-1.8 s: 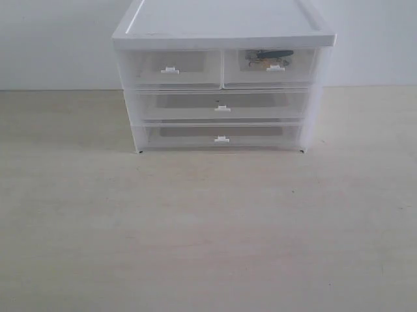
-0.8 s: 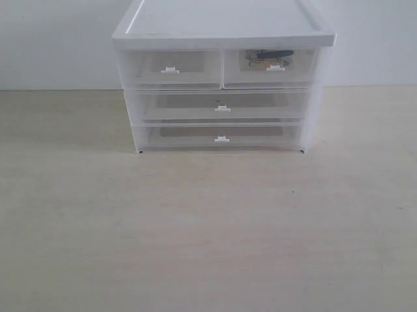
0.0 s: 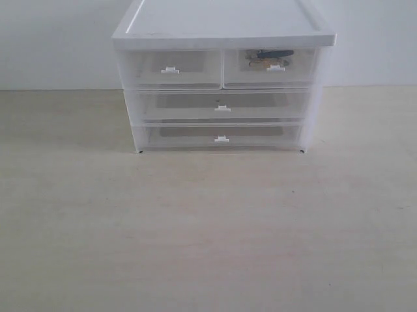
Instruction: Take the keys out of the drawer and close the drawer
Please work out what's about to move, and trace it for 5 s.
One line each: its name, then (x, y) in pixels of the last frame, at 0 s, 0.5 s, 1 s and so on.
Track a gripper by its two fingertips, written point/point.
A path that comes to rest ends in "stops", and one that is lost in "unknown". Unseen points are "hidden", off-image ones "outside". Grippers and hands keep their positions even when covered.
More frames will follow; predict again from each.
robot's left gripper: outside outside outside (42, 43)/(45, 44) (117, 43)/(119, 43) (131, 75)/(132, 75) (140, 65)/(142, 66) (142, 67)/(144, 67) (146, 66)/(148, 67) stops
robot's right gripper: outside (343, 102)/(343, 102) (338, 89)/(338, 88) (331, 103)/(331, 102) (311, 92)/(311, 92) (309, 81)/(310, 81) (305, 90)/(305, 90) (305, 86)/(305, 86) (299, 84)/(299, 84) (275, 67)/(275, 67) (308, 110)/(308, 111)

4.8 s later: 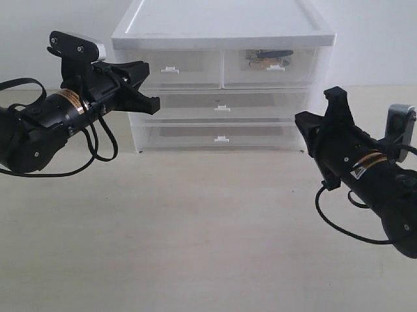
keychain with black strap: (269, 58) (269, 58) (269, 58) (269, 58) (269, 58) (269, 58) (270, 59) (270, 64) (265, 68) stops
small clear plastic drawer: (268, 64) (268, 64) (268, 64) (268, 64) (268, 64) (268, 64) (269, 65) (270, 70) (262, 72) stops
robot's right gripper: (301, 116)/(301, 116) (289, 80)/(289, 81) (285, 75)/(285, 98) (283, 58)/(282, 82) (275, 57)/(275, 80) (274, 65)/(274, 67) (274, 69)/(274, 71) (273, 76)/(273, 78) (261, 82)/(261, 84) stops

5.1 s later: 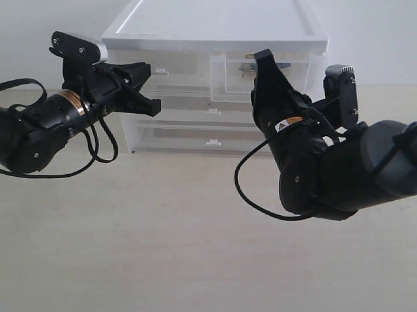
keychain with black strap: (265, 68) (267, 69) (269, 70) (271, 71) stops
small clear plastic drawer: (261, 73) (265, 74) (269, 75) (272, 76) (274, 76) stops
robot's left gripper: (148, 67)/(150, 68) (148, 68)/(150, 68) (155, 67)/(157, 68) (155, 67)/(157, 68) (159, 67)/(161, 68) (160, 67)/(162, 68) (160, 69)/(162, 69) (160, 69)/(161, 70) (159, 72)/(161, 73) (159, 74)/(160, 75) (161, 80)/(162, 81)
robot's right gripper: (261, 82)/(261, 84) (261, 82)/(261, 84) (269, 85)/(270, 86) (267, 85)/(268, 86) (270, 84)/(272, 87) (240, 90)/(255, 115) (263, 90)/(265, 91) (329, 18)/(329, 18) (335, 18)/(335, 18) (308, 41)/(308, 41) (304, 65)/(306, 44)

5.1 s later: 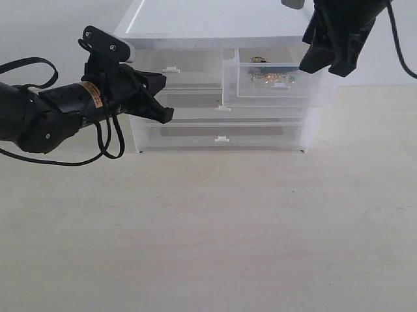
keychain with black strap: (274, 73) (274, 73) (276, 79) (276, 80) stops
small clear plastic drawer: (277, 77) (277, 77) (280, 85) (280, 87) (280, 87) (280, 87) (280, 87) (280, 87) (280, 87) (281, 88) (283, 89)
robot's right gripper: (303, 67)/(306, 42) (296, 85)/(297, 77) (306, 92)/(306, 90) (301, 94)/(303, 76) (296, 93)/(302, 67) (295, 6)/(295, 6) (284, 43)/(288, 42) (264, 63)/(295, 62) (253, 78)/(283, 70) (264, 84)/(288, 68) (264, 87)/(285, 67)

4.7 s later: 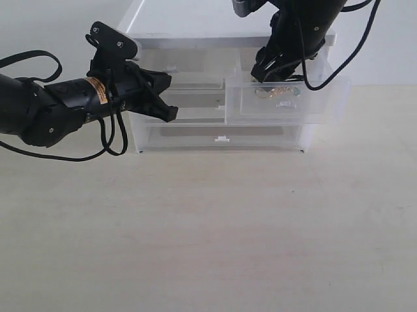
keychain with black strap: (278, 83) (278, 83) (278, 82) (279, 82) (280, 82) (280, 83) (280, 83) (280, 83) (280, 83) (280, 80) (283, 74)
robot's right gripper: (265, 86)/(286, 67) (258, 89)/(279, 70) (252, 92)/(274, 76) (271, 78)/(272, 77) (281, 71)/(281, 71) (269, 83)/(288, 64) (266, 87)/(287, 67) (277, 80)/(292, 67) (274, 91)/(297, 72) (289, 79)/(290, 78) (297, 63)/(297, 63)

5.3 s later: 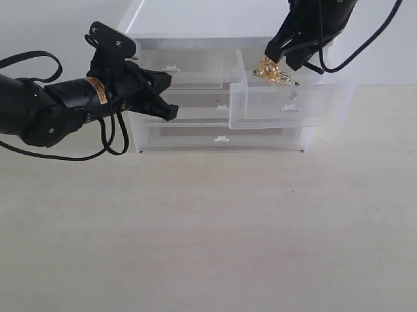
keychain with black strap: (285, 71) (284, 23) (293, 73) (262, 186) (249, 197) stops
small clear plastic drawer: (287, 92) (287, 92) (287, 92) (287, 92) (287, 92) (287, 92) (287, 92) (287, 92) (287, 92) (285, 87) (283, 81)
robot's right gripper: (295, 62)/(295, 62) (302, 6)/(303, 6) (314, 60)/(314, 59) (273, 122)/(291, 116) (323, 128)/(324, 128) (306, 110)/(306, 110) (303, 101)/(303, 101) (289, 100)/(289, 100) (289, 100)/(289, 100) (280, 87)/(280, 87) (296, 86)/(296, 86)

